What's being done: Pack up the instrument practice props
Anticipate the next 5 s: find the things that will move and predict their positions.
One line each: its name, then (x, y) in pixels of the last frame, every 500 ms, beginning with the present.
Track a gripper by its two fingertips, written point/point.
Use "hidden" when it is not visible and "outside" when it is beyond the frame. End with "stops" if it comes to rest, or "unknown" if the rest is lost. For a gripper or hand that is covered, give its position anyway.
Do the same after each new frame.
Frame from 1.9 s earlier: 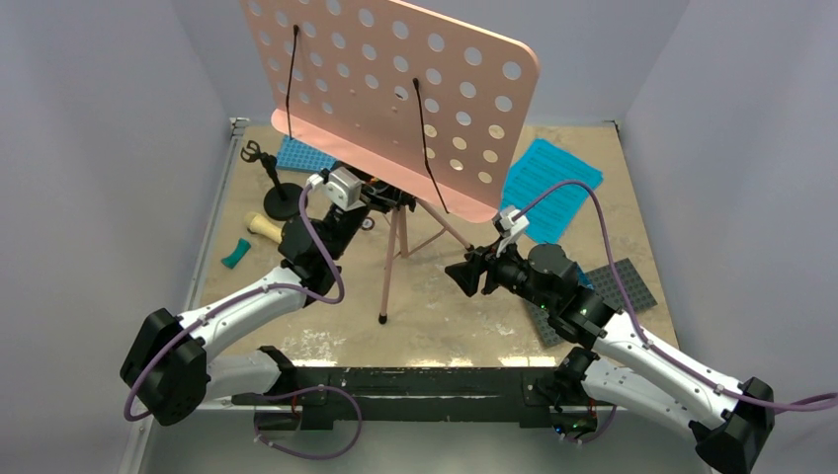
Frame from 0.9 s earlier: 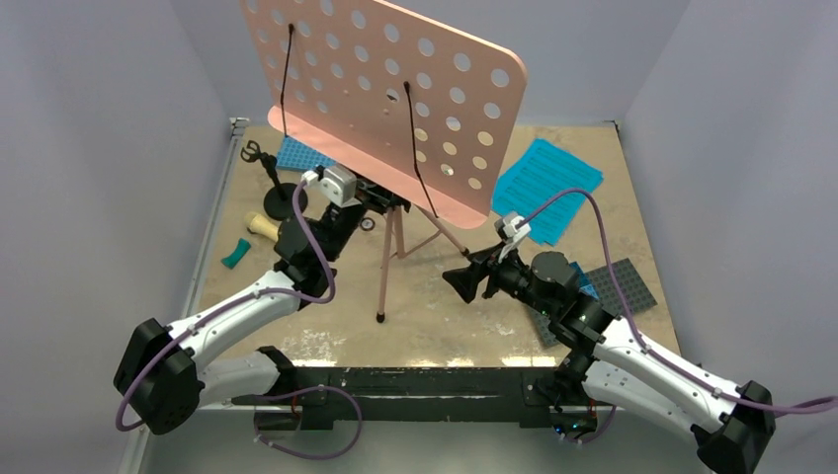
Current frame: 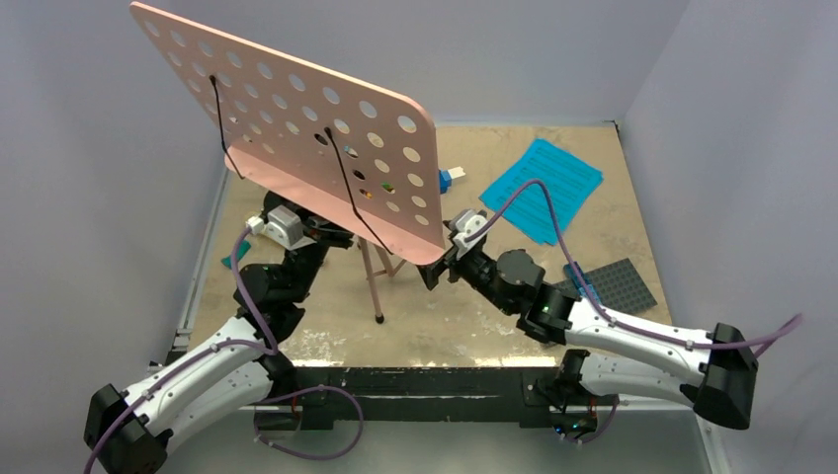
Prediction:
pink perforated music stand: (306, 151) (304, 160) (312, 161) (314, 160) (317, 160) (326, 157) (335, 156) (347, 158) (353, 164) (374, 173) (384, 175)
robot's left gripper: (358, 183)/(366, 187) (357, 198)/(364, 202) (363, 205)/(370, 209) (362, 205)/(369, 209) (365, 205)/(371, 209) (370, 207)/(377, 211) (371, 209)/(377, 213) (373, 210)/(380, 216) (368, 214)/(387, 228) (359, 222)/(386, 242) (335, 235)/(367, 248)
robot's right gripper: (411, 251)/(443, 221) (398, 271)/(425, 235) (378, 277)/(402, 243) (357, 262)/(383, 228) (356, 266)/(376, 239) (355, 262)/(378, 233) (356, 249)/(369, 235) (357, 250)/(370, 235) (366, 255)/(379, 240) (379, 263)/(392, 247) (394, 267)/(406, 252)

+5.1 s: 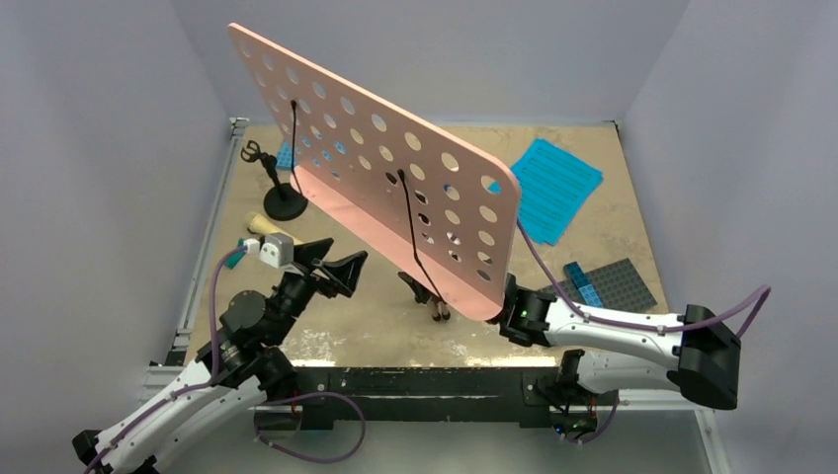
pink perforated music stand: (385, 174) (396, 160) (398, 155) (402, 149) (429, 143) (450, 139) (441, 140) (432, 140) (456, 135) (475, 138) (487, 143)
robot's left gripper: (334, 238)/(365, 250) (374, 262)/(399, 278) (408, 285)/(421, 308) (429, 298)/(439, 324) (445, 306)/(454, 333) (449, 297)/(458, 327) (427, 279)/(437, 314) (431, 285)/(443, 313) (459, 311)/(460, 325) (444, 316)/(447, 331) (430, 309)/(439, 321)
robot's right gripper: (400, 270)/(412, 255) (406, 273)/(419, 259) (406, 272)/(419, 258) (405, 269)/(419, 256) (413, 268)/(426, 256) (418, 263)/(431, 250) (415, 270)/(427, 257) (410, 281)/(421, 267) (406, 278)/(417, 263) (410, 282)/(421, 270) (413, 268)/(428, 262)

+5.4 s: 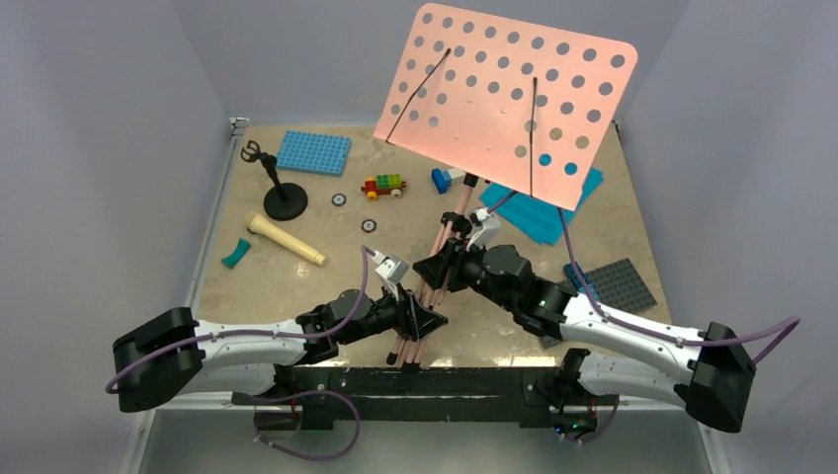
pink perforated music stand: (495, 147) (475, 154) (471, 167) (465, 182) (463, 188) (465, 192) (466, 196) stops
robot's left gripper: (435, 306)/(446, 315) (428, 303)/(441, 309) (428, 305)/(442, 308) (432, 303)/(446, 305) (436, 301)/(450, 302) (436, 300)/(450, 301) (436, 300)/(449, 301) (439, 300)/(452, 300) (420, 300)/(449, 302) (380, 277)/(412, 281) (329, 290)/(362, 282)
robot's right gripper: (416, 262)/(433, 259) (411, 261)/(426, 258) (418, 262)/(433, 264) (427, 261)/(442, 265) (429, 259)/(445, 263) (431, 258)/(454, 261) (438, 257)/(464, 258) (457, 276)/(482, 273) (466, 285)/(491, 280) (471, 287)/(496, 280) (473, 285)/(500, 276)

